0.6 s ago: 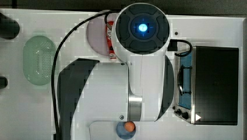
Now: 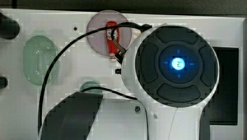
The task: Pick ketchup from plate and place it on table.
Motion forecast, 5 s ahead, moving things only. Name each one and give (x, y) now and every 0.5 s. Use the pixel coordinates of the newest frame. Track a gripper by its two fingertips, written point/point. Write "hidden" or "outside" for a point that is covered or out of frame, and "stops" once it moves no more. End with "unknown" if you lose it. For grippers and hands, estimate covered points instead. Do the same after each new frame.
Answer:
red ketchup bottle: (112, 40) (112, 40) (112, 40) (112, 40) hidden hidden hidden hidden hidden (131, 50) hidden
gripper: (147, 85)/(126, 62) (138, 65)/(120, 47) (130, 57)/(114, 45) (126, 45)/(110, 40) (124, 44)/(108, 42) (122, 41)/(107, 41) (120, 37)/(108, 37) (119, 41)/(108, 40) (121, 41)/(107, 39) (144, 56)/(127, 52) (143, 80)/(129, 76)

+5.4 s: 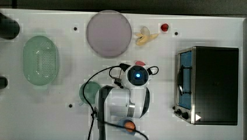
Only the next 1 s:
gripper: (134, 87)/(122, 84) (137, 88)/(121, 84) (139, 80)/(120, 71)

